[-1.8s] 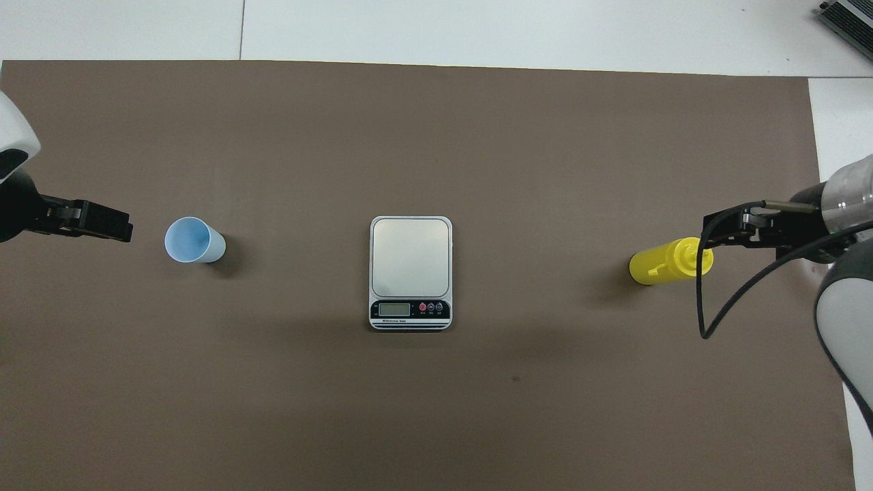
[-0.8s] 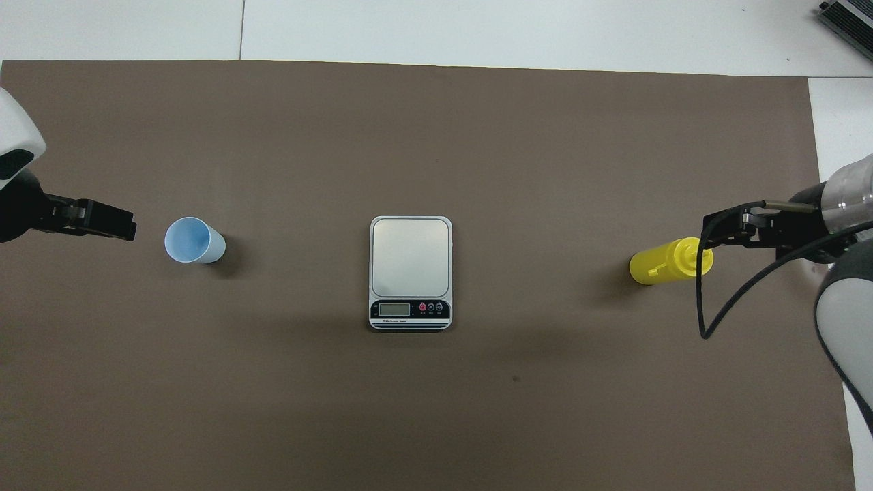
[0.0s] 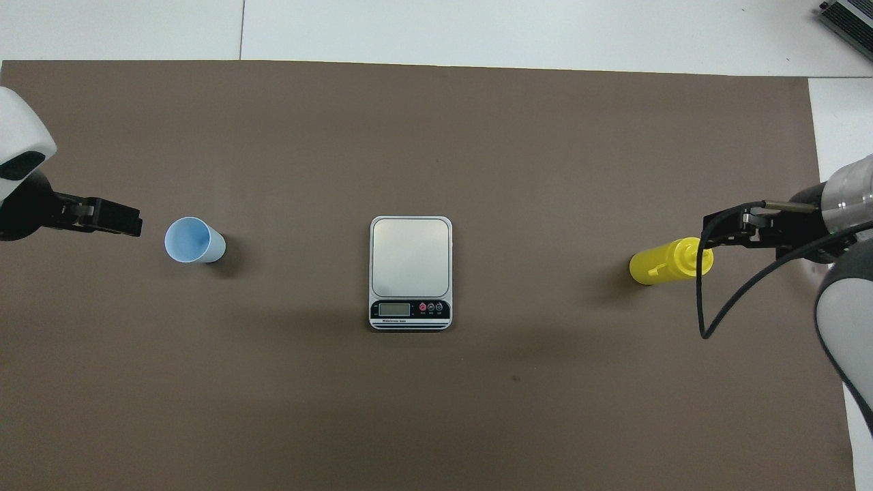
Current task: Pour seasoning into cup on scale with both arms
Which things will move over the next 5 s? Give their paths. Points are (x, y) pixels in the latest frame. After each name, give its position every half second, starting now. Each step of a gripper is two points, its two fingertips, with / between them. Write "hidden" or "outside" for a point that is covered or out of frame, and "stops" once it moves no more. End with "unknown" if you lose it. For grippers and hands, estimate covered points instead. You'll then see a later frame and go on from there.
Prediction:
light blue cup: (195, 241) (195, 241) (195, 241) (195, 241) (195, 241) (195, 241) (193, 229) (260, 227) (335, 229) (388, 234) (406, 229)
robot's left gripper: (133, 225)/(59, 219) (121, 222)/(48, 219) (130, 219)/(60, 217) (166, 215)/(110, 216) (187, 226)/(136, 232) (195, 234)/(157, 240) (178, 233)/(176, 233) (195, 207)/(193, 207) (314, 230)/(311, 230) (374, 235)/(372, 236) (389, 232)/(387, 233)

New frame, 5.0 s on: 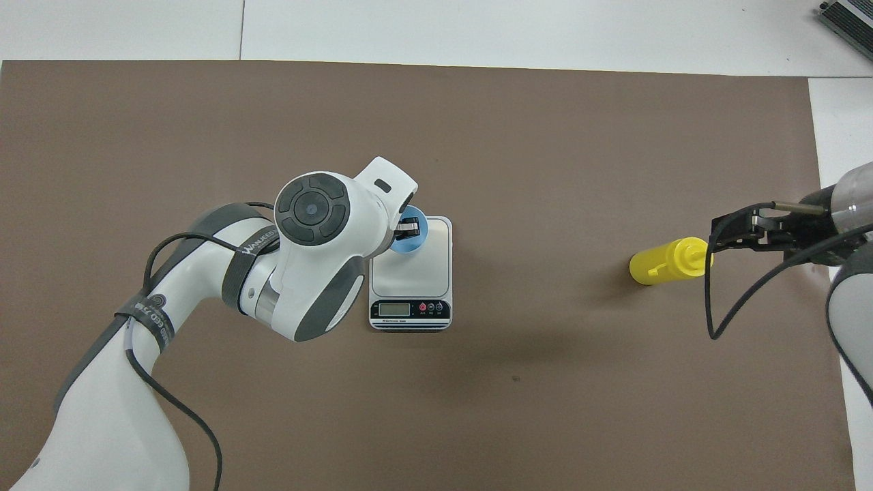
yellow squeeze bottle: (671, 262) (671, 262) (671, 262) (671, 262) (671, 262) (671, 262) (670, 260) (662, 226) (627, 174) (527, 129) (460, 109)
robot's left gripper: (389, 233)/(387, 233) (387, 230)/(384, 230) (399, 225)/(357, 232) (291, 215)/(233, 216) (191, 220)/(127, 217) (135, 226)/(62, 222) (130, 229)/(54, 223) (122, 232)/(46, 227) stops
robot's right gripper: (785, 257)/(715, 244) (771, 259)/(718, 214) (787, 249)/(749, 199) (755, 256)/(723, 209) (703, 272)/(677, 228) (682, 283)/(660, 237) (666, 277)/(653, 246) (662, 251)/(651, 221) (603, 179)/(601, 148) (498, 129)/(505, 96) (449, 117)/(455, 86)

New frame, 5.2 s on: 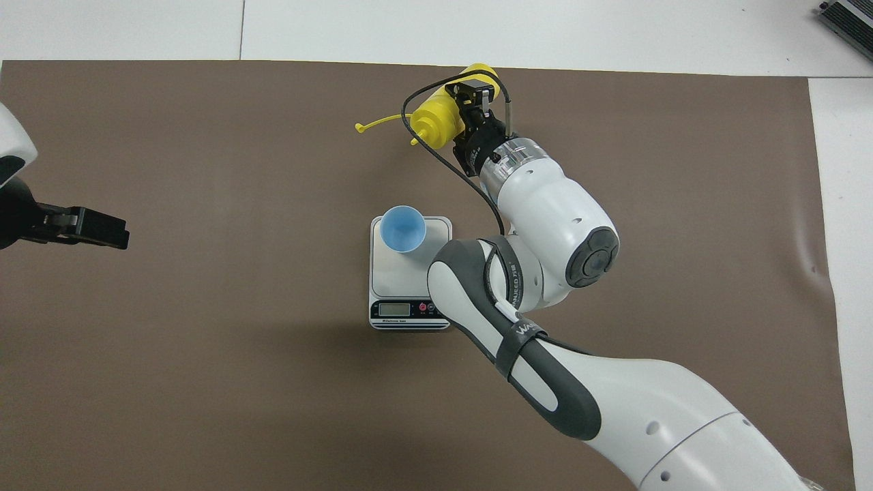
yellow squeeze bottle: (452, 108) (443, 121) (427, 133) (431, 137) (421, 142) (429, 130) (436, 116) (459, 125) (490, 137) (521, 141) (571, 171)
robot's right gripper: (448, 115)/(450, 87) (431, 133)/(426, 110) (428, 139)/(415, 121) (433, 143)/(418, 126) (422, 148)/(405, 134) (429, 137)/(413, 122) (435, 122)/(423, 100) (461, 126)/(451, 100) (489, 148)/(478, 123) (528, 159)/(513, 138) (579, 180)/(557, 166)

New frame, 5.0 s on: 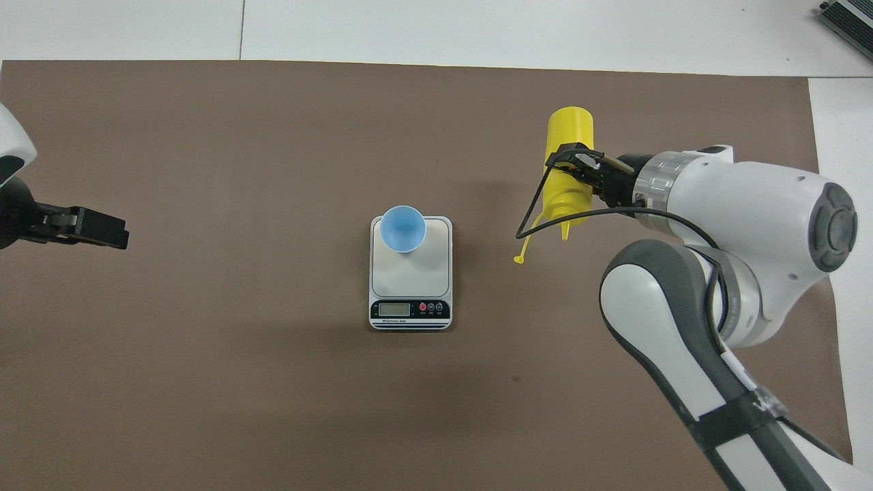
yellow squeeze bottle: (567, 168) (612, 207) (667, 245) (717, 269) (731, 277) (699, 267) (695, 266) (706, 271) (713, 274) stops
robot's right gripper: (577, 178)/(555, 164) (612, 207)/(584, 199) (678, 254)/(649, 242) (734, 287)/(710, 265) (714, 289)/(700, 262) (684, 281)/(678, 254) (692, 275)/(689, 251) (729, 296)/(717, 244) (778, 301)/(761, 245) (760, 296)/(723, 241) (717, 289)/(667, 246)

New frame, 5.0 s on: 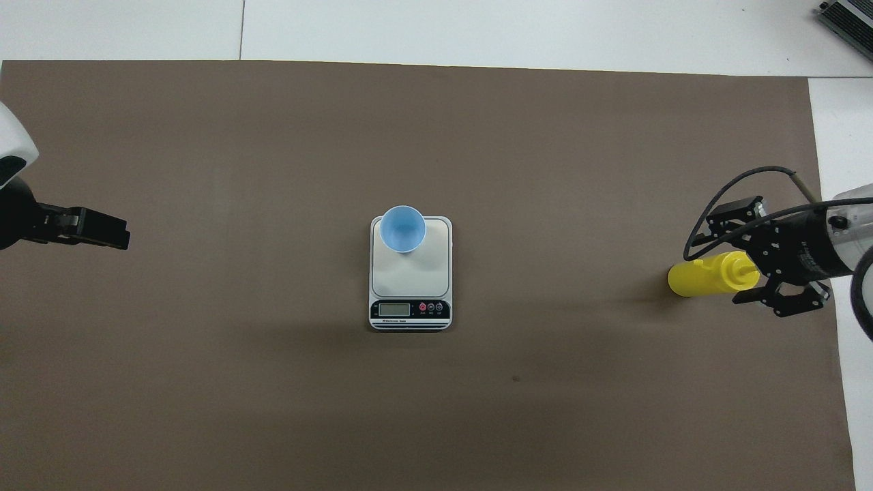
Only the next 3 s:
robot's right gripper: (718, 291)/(670, 246) (750, 260)/(680, 235) (775, 238)/(698, 222) (766, 245)/(690, 233) (766, 244)/(690, 236) stops

